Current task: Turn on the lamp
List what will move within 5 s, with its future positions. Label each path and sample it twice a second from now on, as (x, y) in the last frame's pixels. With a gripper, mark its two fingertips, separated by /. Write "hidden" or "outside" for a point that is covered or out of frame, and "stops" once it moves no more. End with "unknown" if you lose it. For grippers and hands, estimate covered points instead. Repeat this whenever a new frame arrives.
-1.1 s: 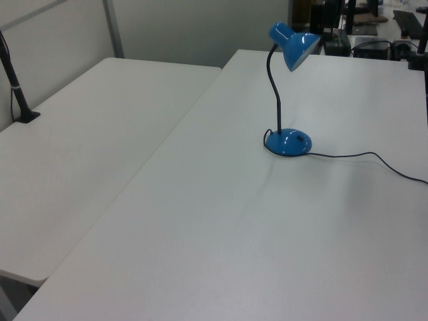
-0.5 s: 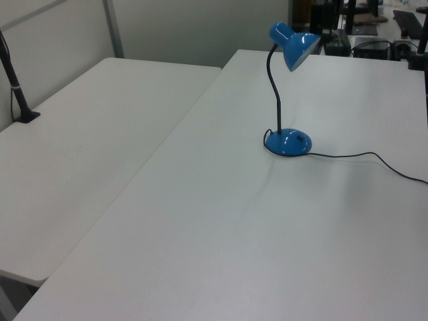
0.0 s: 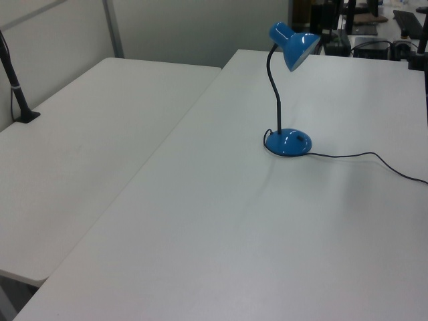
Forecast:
gripper: (333, 29)/(326, 42) (338, 28)/(339, 41) (370, 28)/(385, 37) (366, 65)/(370, 68) (342, 96)/(342, 97) (312, 124)/(312, 124) (303, 132)/(303, 132) (303, 134)/(303, 135) (299, 134)/(299, 134) stops

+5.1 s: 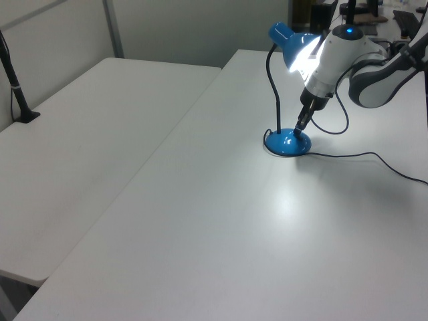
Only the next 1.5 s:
gripper: (297, 133)/(297, 133) (315, 127)/(315, 129) (334, 120)/(330, 139) (340, 99)/(335, 121)

